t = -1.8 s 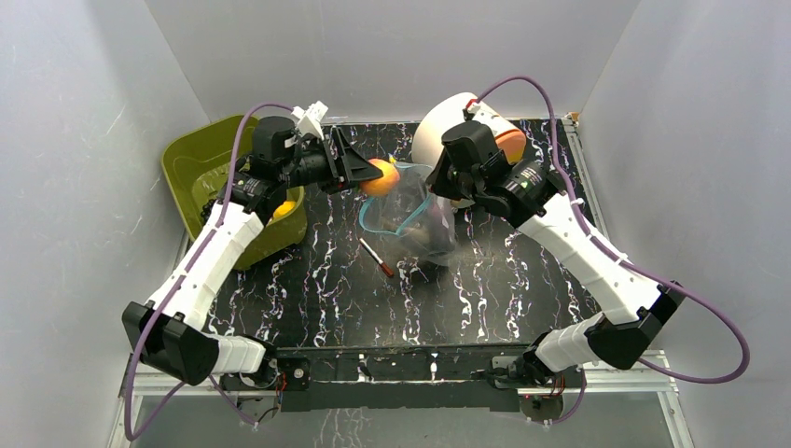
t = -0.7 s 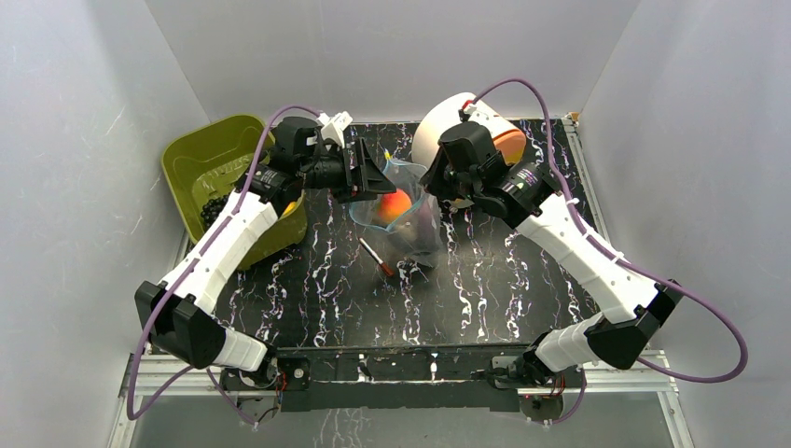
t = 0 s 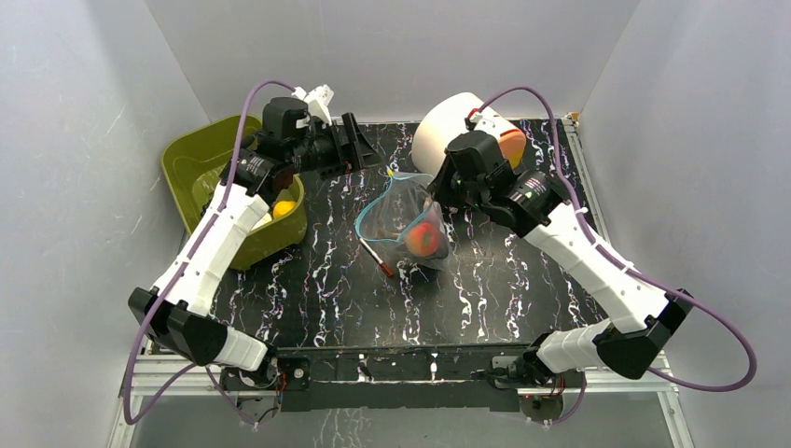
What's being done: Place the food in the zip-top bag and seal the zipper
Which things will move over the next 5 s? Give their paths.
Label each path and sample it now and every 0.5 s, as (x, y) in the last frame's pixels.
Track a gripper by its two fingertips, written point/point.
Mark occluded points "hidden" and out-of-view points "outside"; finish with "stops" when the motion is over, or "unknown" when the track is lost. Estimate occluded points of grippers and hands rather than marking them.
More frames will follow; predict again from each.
red-orange peach: (423, 240) (430, 237) (434, 234) (438, 230) (442, 226) stops
clear zip-top bag with blue zipper: (405, 220) (412, 218) (417, 216) (422, 213) stops
purple eggplant: hidden (442, 214) (441, 209) (439, 203) (436, 197) stops
robot's left gripper: (358, 166)/(381, 160) (291, 162)/(312, 149) (237, 181)/(257, 167) (213, 196)/(232, 185) (198, 209)/(219, 196) (212, 211)/(231, 200) (229, 192)/(246, 180) (212, 212)/(229, 201) (216, 215)/(236, 201) (219, 219)/(238, 207) (220, 210)/(232, 202)
robot's right gripper: (430, 188)/(430, 188) (436, 186)/(436, 186) (443, 183)/(443, 183) (448, 176)/(448, 176) (451, 175)/(451, 175) (449, 176)/(449, 176) stops

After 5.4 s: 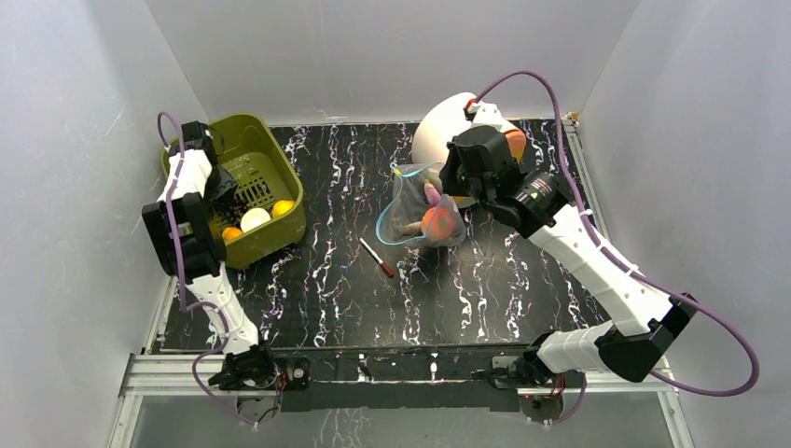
red-orange peach: (439, 224) (438, 224) (437, 223) (436, 222) (434, 221) (432, 223) (430, 225) (426, 226) (425, 224) (420, 218) (413, 213)
clear zip-top bag with blue zipper: (421, 208) (421, 208) (421, 208) (419, 207) (417, 206) (415, 208) (412, 210) (408, 210) (408, 209) (404, 205) (397, 201)
bunch of dark grapes: (227, 207) (228, 208) (229, 211) (230, 211) (234, 206) (243, 193) (252, 180) (262, 167) (276, 163) (302, 166) (334, 175)
purple eggplant: (433, 194) (431, 194) (431, 194) (430, 193) (428, 192) (426, 194) (424, 196) (421, 197) (420, 195) (414, 191) (404, 186)
grey toy fish: (415, 228) (415, 228) (414, 228) (412, 227) (409, 226) (407, 228) (404, 229) (400, 230) (399, 228) (394, 223) (387, 220)
robot's left gripper: (220, 205)/(229, 198) (216, 191)/(223, 184) (216, 205)/(234, 189) (228, 220)/(245, 205) (232, 214)/(239, 207) (231, 199)/(236, 194) (247, 179)/(253, 174) (262, 162)/(268, 157) (284, 162)/(289, 157) (317, 165)/(321, 160) (354, 187)/(357, 184)
robot's right gripper: (443, 173)/(443, 173) (443, 172)/(443, 172) (442, 172)/(442, 172) (441, 172)/(441, 172) (437, 170)/(437, 170) (435, 171)/(435, 171) (433, 172)/(433, 172) (430, 173)/(430, 173) (427, 171)/(427, 171) (419, 163)/(419, 163) (409, 164)/(409, 164)

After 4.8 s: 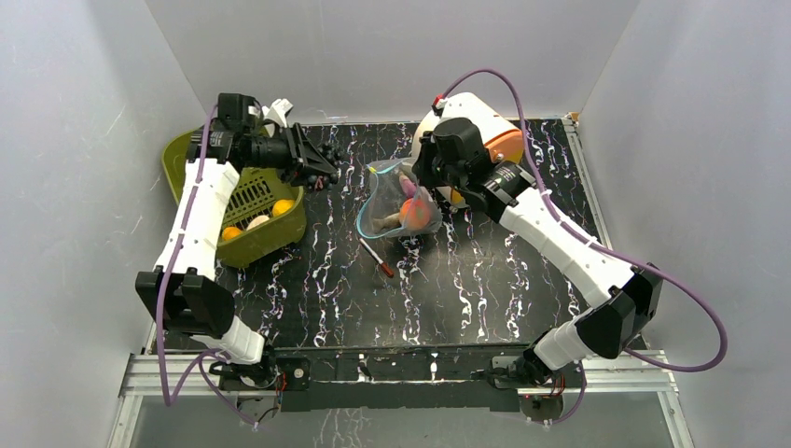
red-orange peach: (415, 214) (408, 210) (406, 213) (401, 214) (397, 216) (399, 222) (387, 228) (394, 232) (401, 229) (408, 224) (412, 221)
clear zip-top bag with blue zipper: (399, 202) (394, 201) (391, 204) (387, 205) (383, 206) (383, 208) (375, 214) (380, 217) (387, 215) (395, 211) (398, 208)
bunch of dark grapes: (321, 170) (356, 184) (361, 196) (366, 201) (371, 205) (372, 206) (373, 224) (375, 223) (380, 218) (385, 213) (387, 210)
purple eggplant: (408, 187) (398, 186) (394, 190) hidden hidden (402, 202) hidden (404, 212) (405, 207) (405, 200) (406, 197)
grey toy fish: (389, 220) (383, 219) (381, 224) (378, 228) (374, 231) hidden hidden hidden hidden hidden hidden
robot's left gripper: (331, 178)/(335, 174) (365, 196)/(368, 192) (370, 210)/(373, 207) (381, 212)/(384, 208) (373, 214)/(378, 210) (360, 199)/(380, 188) (344, 167)/(366, 157) (297, 154)/(323, 143) (270, 167)/(288, 157) (295, 179)/(299, 177) (288, 199)/(290, 199)
robot's right gripper: (415, 167)/(415, 167) (407, 163)/(407, 163) (398, 168)/(398, 168) (394, 167)/(394, 167) (388, 169)/(388, 169) (386, 171)/(386, 171) (387, 175)/(387, 175) (392, 178)/(392, 178) (400, 173)/(400, 173) (403, 168)/(403, 168) (405, 164)/(405, 164)

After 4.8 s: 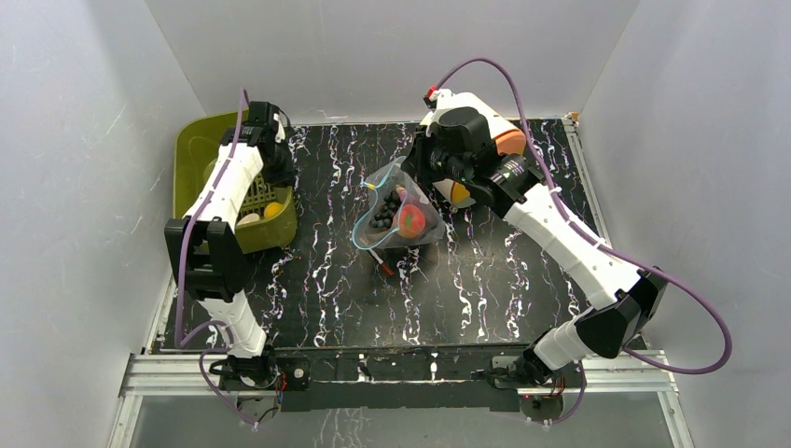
red-orange peach: (412, 222) (412, 221) (413, 221) (414, 220) (413, 218) (417, 219) (422, 216) stops
clear zip-top bag with blue zipper: (398, 208) (399, 207) (400, 207) (400, 206) (400, 205) (404, 205) (410, 203) stops
bunch of dark grapes: (387, 210) (387, 210) (388, 209) (388, 208) (388, 207) (392, 208) (397, 206) stops
orange bell pepper: hidden hidden hidden hidden hidden (234, 208) (233, 208) (232, 208) (232, 208) (232, 199) (230, 187)
olive-green plastic basket: (235, 183) (246, 181) (258, 179) stops
purple eggplant: (405, 197) (406, 196) (406, 196) (407, 195) (407, 193) (411, 195) (416, 192) stops
robot's left gripper: (293, 186)/(294, 185) (287, 213)/(288, 214) (278, 217)/(284, 222) (251, 188)/(282, 197) (239, 184)/(271, 190) (222, 185)/(252, 193) (222, 193)/(249, 202) (216, 197)/(239, 204) (219, 202)/(237, 207) (218, 187)/(237, 190) (217, 171)/(237, 169)
robot's right gripper: (404, 165)/(404, 165) (405, 164)/(405, 164) (405, 163)/(405, 163) (405, 162)/(405, 162) (405, 159)/(405, 159) (412, 160)/(412, 160) (418, 156)/(418, 156) stops

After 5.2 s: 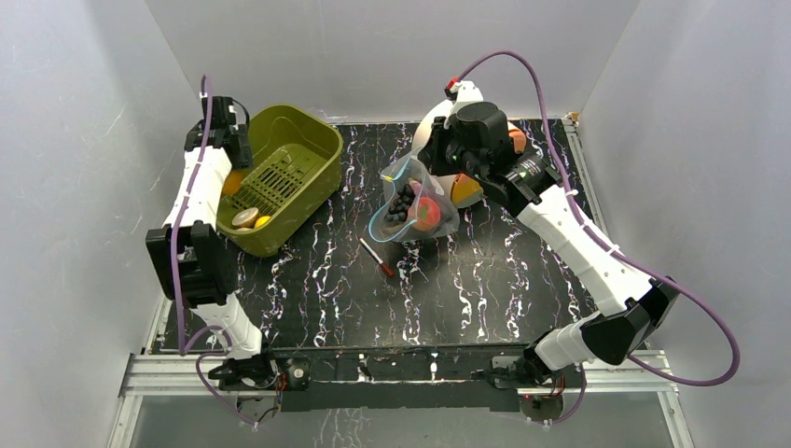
red-orange peach: (425, 214) (419, 220) (410, 223) (404, 222) (403, 220) (401, 220) (403, 217) stops
clear zip-top bag with blue zipper: (414, 202) (408, 207) (399, 210) (393, 209) (392, 207) (390, 206) stops
bunch of dark grapes: (400, 204) (395, 211) (389, 217) (383, 218) (382, 217) (380, 216) (382, 215) hidden hidden hidden hidden
orange bell pepper: (230, 182) (246, 165) (286, 143) (342, 146) (372, 173) (375, 187) (377, 194) (377, 197) stops
robot's left gripper: (217, 169)/(237, 166) (232, 159)/(251, 152) (275, 128)/(288, 117) (344, 128)/(354, 121) (375, 168)/(383, 172) (375, 174)/(385, 182) (375, 182)/(388, 192) (372, 180)/(388, 190) (347, 150)/(369, 148) (322, 155)/(334, 133) (287, 194)/(284, 172)
robot's right gripper: (421, 154)/(421, 154) (416, 159)/(416, 159) (407, 166)/(407, 166) (402, 164)/(402, 164) (401, 162)/(401, 162) (398, 160)/(398, 160) (399, 159)/(399, 159) stops

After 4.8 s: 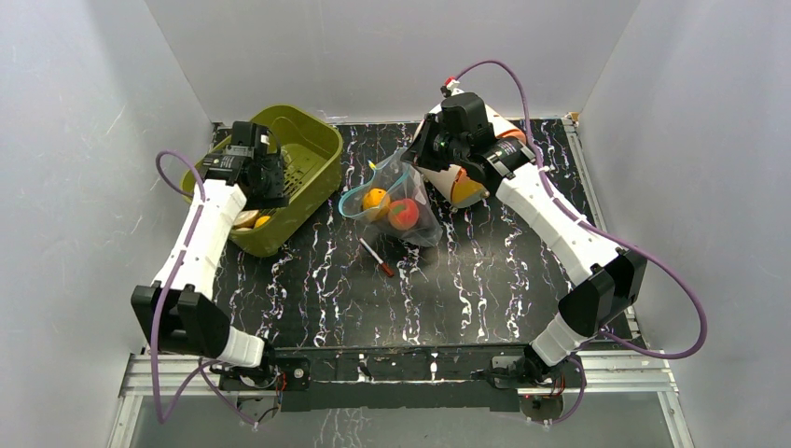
red-orange peach: (403, 214) (407, 213) (410, 212) (411, 211) (414, 209) (419, 206) (425, 204) (429, 202) (431, 204) stops
clear zip-top bag with blue zipper: (393, 202) (396, 200) (399, 199) (400, 198) (403, 197) (409, 194) (415, 191) (419, 190) (421, 191) stops
orange bell pepper: (376, 203) (379, 202) (382, 202) (383, 202) (385, 202) (391, 201) (397, 201) (402, 202) (404, 204) stops
olive-green plastic basket: (263, 178) (264, 177) (267, 173) (272, 163) (290, 162) (300, 164) (294, 167) (285, 174) stops
yellow lemon: (263, 224) (261, 222) (254, 215) hidden (253, 177) (255, 169) (254, 162) stops
white round mushroom: (246, 218) (244, 216) (240, 211) hidden (265, 161) (275, 154) stops
small beige garlic bulb: (245, 231) (243, 229) hidden hidden hidden (266, 147) (267, 147) (266, 149) (266, 150) (266, 150) hidden
robot's left gripper: (287, 195)/(285, 172) (296, 212)/(294, 197) (287, 204)/(286, 197) (272, 193)/(272, 188) (257, 186)/(258, 183) (236, 167)/(238, 166) (224, 161)/(226, 161) (198, 142)/(220, 142) (213, 137)/(238, 133) (237, 148)/(262, 146) (236, 156)/(261, 154)
robot's right gripper: (404, 157)/(404, 157) (409, 153)/(409, 153) (411, 152)/(411, 152) (412, 152)/(412, 152) (416, 149)/(416, 149) (420, 146)/(420, 146) (430, 139)/(430, 139) (431, 139)/(431, 139) (431, 144)/(431, 144) stops

